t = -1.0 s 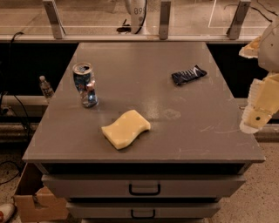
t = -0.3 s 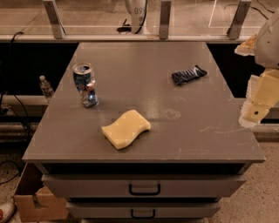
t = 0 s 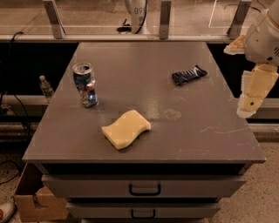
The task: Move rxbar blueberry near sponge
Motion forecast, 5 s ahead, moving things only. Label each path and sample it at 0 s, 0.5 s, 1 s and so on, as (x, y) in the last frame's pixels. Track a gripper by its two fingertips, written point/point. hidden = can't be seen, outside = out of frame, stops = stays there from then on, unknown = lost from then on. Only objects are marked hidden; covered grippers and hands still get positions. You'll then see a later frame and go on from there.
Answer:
dark blue rxbar snack bar: (189, 75) (189, 75) (189, 75) (189, 75) (189, 75) (189, 75) (189, 75) (189, 76) (188, 78) (185, 68) (183, 54)
yellow two-finger robot gripper: (225, 51)/(244, 115) (210, 52)/(234, 106) (198, 52)/(220, 101) (191, 51)/(213, 95) (189, 51)/(209, 92) (187, 54)/(206, 92) (187, 61)/(205, 92) (189, 69)/(202, 89) (192, 74)/(199, 84) (188, 64)/(195, 73) (187, 48)/(193, 60)

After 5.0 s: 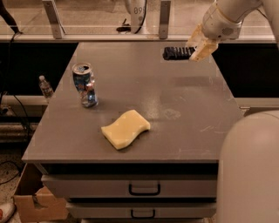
dark blue rxbar snack bar: (183, 54) (177, 59) (165, 72) (162, 78) (161, 83) (153, 92) (145, 98) (140, 103) (137, 106) (136, 106) (137, 111)
yellow two-finger robot gripper: (187, 48)/(193, 60) (182, 53)/(188, 66) (171, 66)/(178, 80) (168, 72)/(175, 85) (166, 76)/(174, 90) (158, 84)/(166, 99) (150, 91)/(158, 105) (145, 95)/(153, 109) (143, 98)/(150, 112) (142, 98)/(149, 112) (142, 100)/(151, 117)

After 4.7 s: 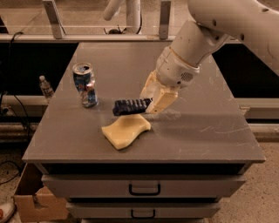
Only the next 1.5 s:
dark blue rxbar snack bar: (136, 106) (138, 113) (139, 116) (139, 116)
yellow two-finger robot gripper: (141, 98)/(149, 112) (142, 100)/(153, 119) (139, 89)/(160, 126) (136, 77)/(167, 131)

